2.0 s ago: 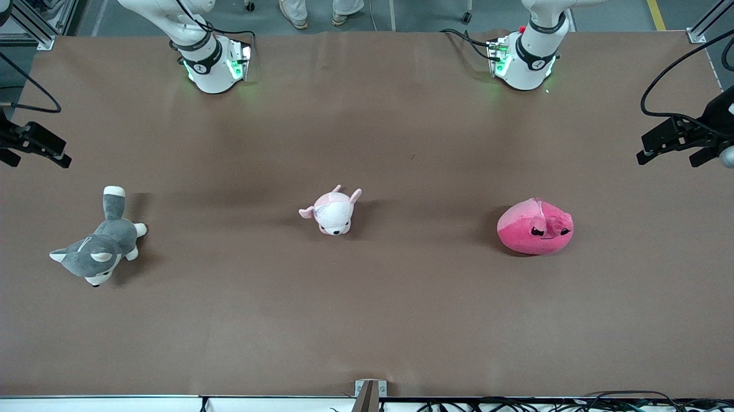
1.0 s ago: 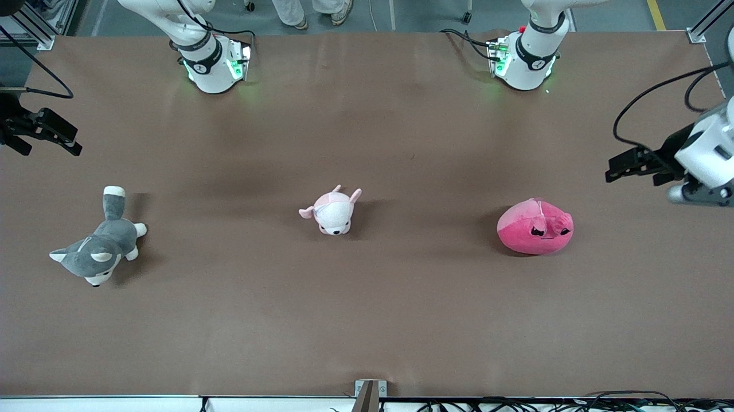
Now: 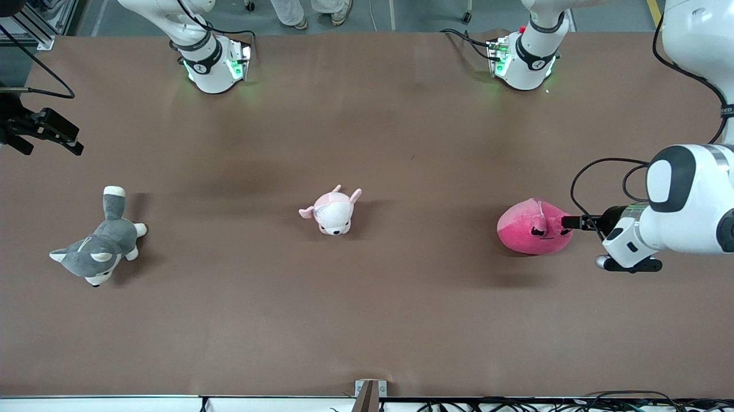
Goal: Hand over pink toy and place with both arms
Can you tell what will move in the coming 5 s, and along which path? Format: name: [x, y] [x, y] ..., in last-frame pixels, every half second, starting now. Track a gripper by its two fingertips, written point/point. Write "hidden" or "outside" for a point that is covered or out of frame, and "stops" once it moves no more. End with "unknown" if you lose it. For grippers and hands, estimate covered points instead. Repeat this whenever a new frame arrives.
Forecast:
bright pink round plush toy: [536, 227] [536, 227] [533, 227] [533, 224] [488, 188] [395, 157] [318, 142] [300, 137] stops
robot's left gripper: [564, 222]/[597, 222] [558, 225]/[577, 224] [558, 224]/[562, 224] [554, 214]/[558, 214] [511, 174]/[515, 174] [405, 133]/[410, 132] [325, 113]/[329, 112] [300, 110]/[305, 109] stops
robot's right gripper: [32, 151]/[79, 151] [30, 151]/[77, 152] [29, 152]/[76, 152] [29, 152]/[76, 152] [34, 153]/[81, 153] [87, 170]/[131, 165] [148, 173]/[174, 165] [203, 155]/[224, 147] [227, 141]/[252, 131] [235, 137]/[261, 128] [250, 126]/[276, 121]

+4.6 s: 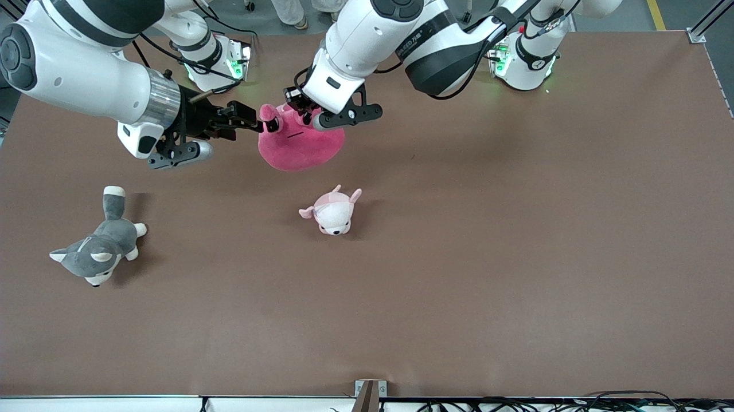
bright pink round plush toy: [300, 138] [300, 138] [299, 137] [297, 137] [286, 141] [255, 152] [223, 175] [219, 205] [216, 235] [209, 237] [203, 238]
robot's left gripper: [299, 112]/[304, 111] [298, 110]/[303, 109] [297, 108]/[301, 108] [296, 108]/[301, 107] [293, 110]/[301, 109] [292, 107]/[328, 104] [382, 92]/[428, 95] [499, 107]/[547, 116] [600, 139]/[650, 140] [638, 154]/[687, 154] [661, 156]/[710, 158]
robot's right gripper: [236, 135]/[262, 128] [251, 125]/[278, 120] [259, 117]/[286, 111] [264, 116]/[279, 112] [265, 118]/[268, 117] [249, 123]/[253, 121] [184, 158]/[187, 157] [186, 217]/[188, 217] [190, 226]/[193, 226] [183, 227]/[186, 227] [155, 232]/[173, 230]

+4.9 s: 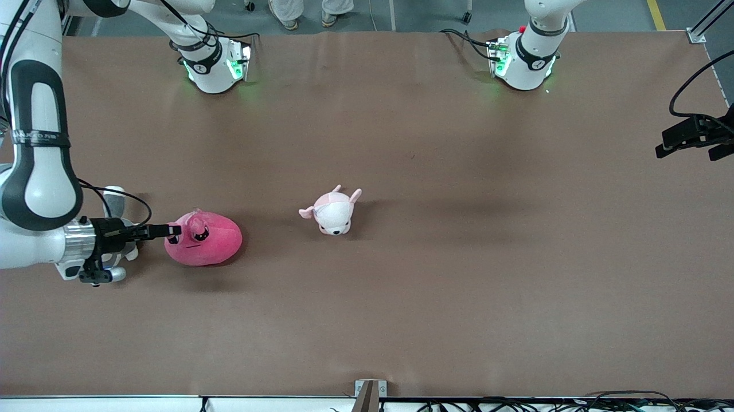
robot's right gripper: [165, 231]/[179, 229] [114, 226]/[142, 222] [64, 209]/[102, 210] [37, 202]/[78, 205] [12, 191]/[57, 195] [26, 181]/[71, 183] [28, 171]/[73, 172] [27, 170]/[72, 172] stops

